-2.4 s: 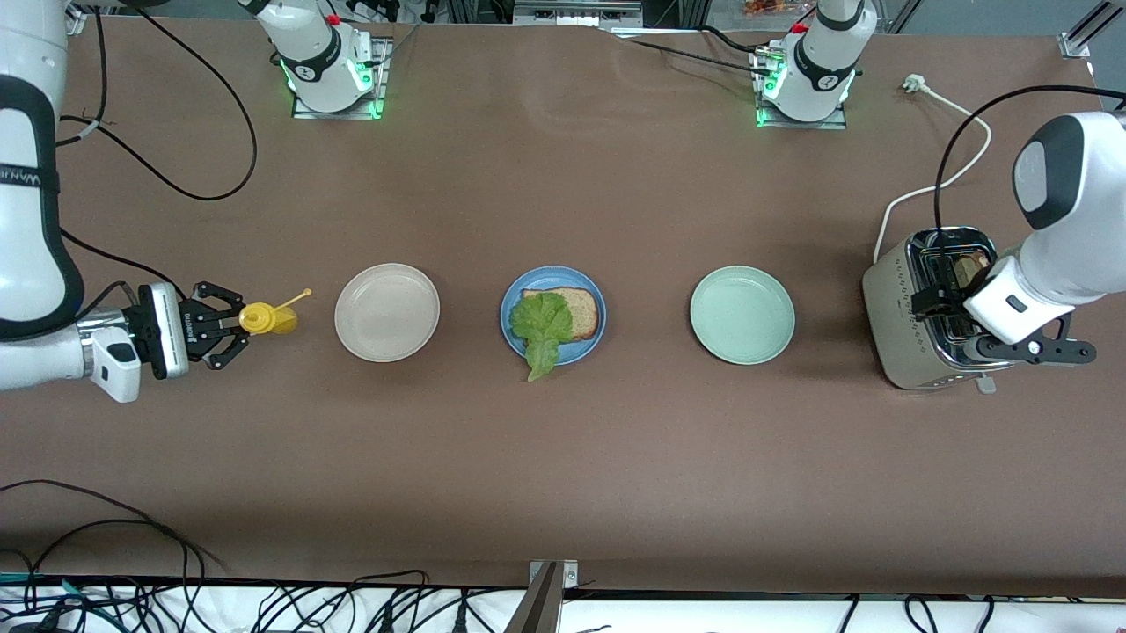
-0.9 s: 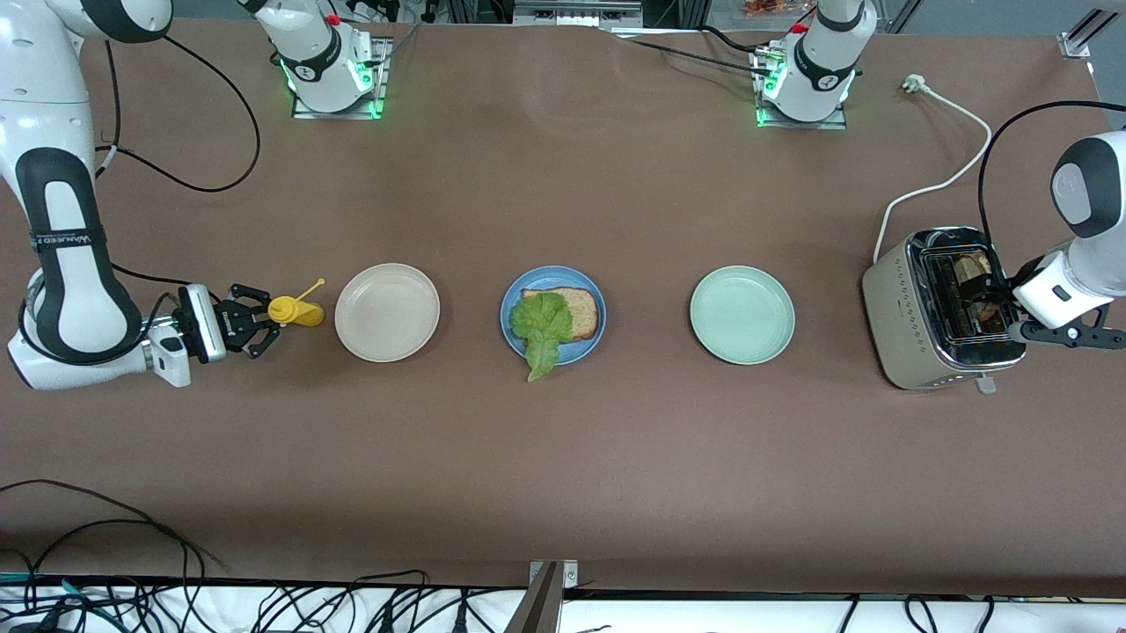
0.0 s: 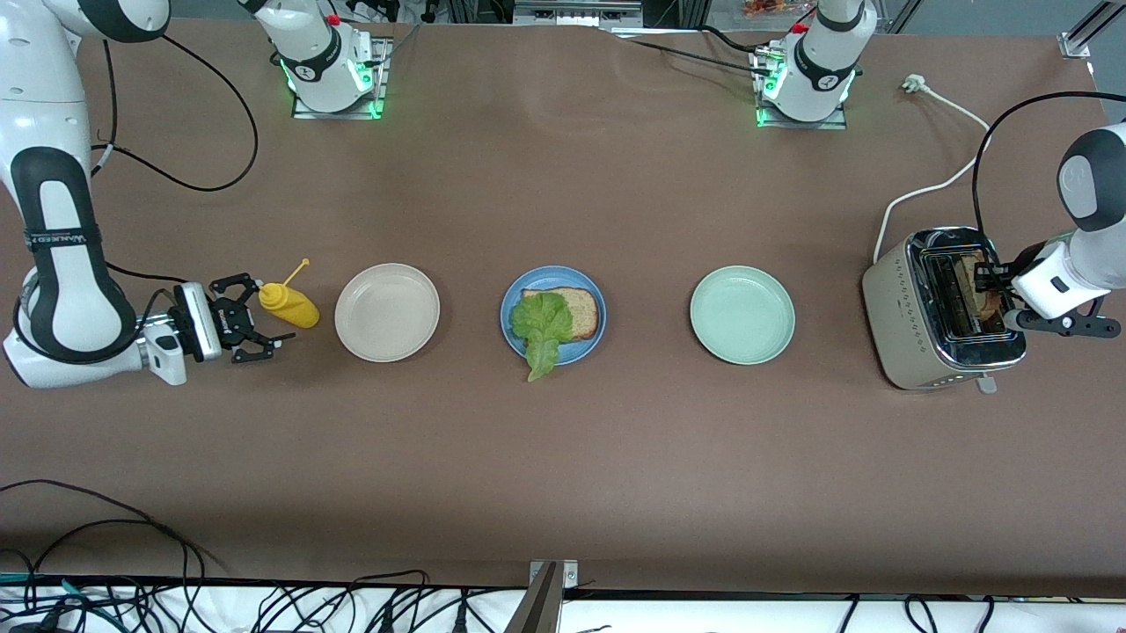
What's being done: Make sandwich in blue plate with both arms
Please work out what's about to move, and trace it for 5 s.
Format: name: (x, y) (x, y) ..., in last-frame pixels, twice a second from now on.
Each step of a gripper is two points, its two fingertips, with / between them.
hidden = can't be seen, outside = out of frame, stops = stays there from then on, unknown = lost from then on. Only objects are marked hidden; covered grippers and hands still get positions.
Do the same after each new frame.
bread slice: (971, 295) (987, 299) (1012, 315) (989, 308) (890, 303) (762, 292) (652, 277) (588, 278) (540, 286) (542, 308) (550, 316)
robot's left gripper: (979, 286)/(988, 287) (1003, 299)/(1010, 300) (1027, 303)/(1034, 303) (1020, 287)/(1027, 289) (912, 287)/(918, 289) (786, 280)/(791, 282) (666, 266)/(671, 268) (574, 266)/(579, 268) (553, 280)/(557, 281) (557, 305)/(560, 307) (555, 308)/(568, 313)
robot's right gripper: (293, 332)/(280, 288) (255, 326)/(242, 279) (214, 322)/(207, 272) (217, 321)/(225, 278) (200, 308)/(233, 277) (190, 287)/(243, 277) (137, 246)/(197, 247) (83, 197)/(147, 199) (66, 194)/(132, 197) (62, 207)/(129, 210) (35, 235)/(105, 240)

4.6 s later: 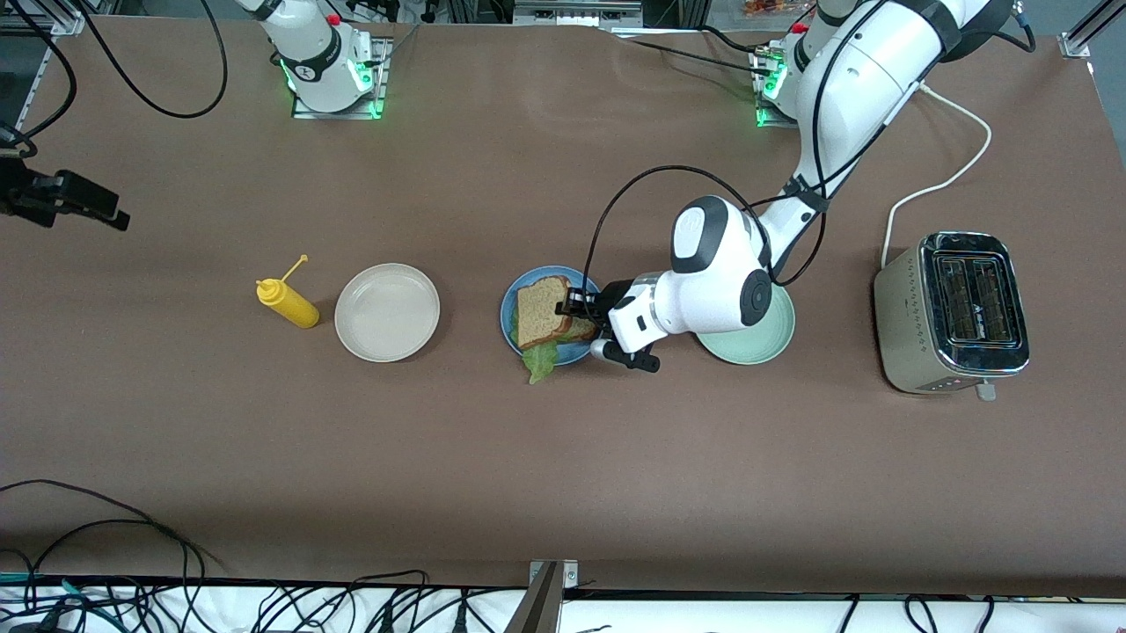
bread slice: (542, 311) (553, 317) (563, 323) stops
robot's left gripper: (557, 308)/(561, 309) (555, 308)/(574, 316) (568, 301)/(608, 319) (613, 270)/(662, 290) (695, 224)/(754, 243) (790, 200)/(857, 214) (868, 203)/(934, 212) (893, 213)/(962, 219) (900, 218)/(970, 226) stops
robot's right gripper: (56, 218)/(124, 222) (35, 236)/(105, 241) stops

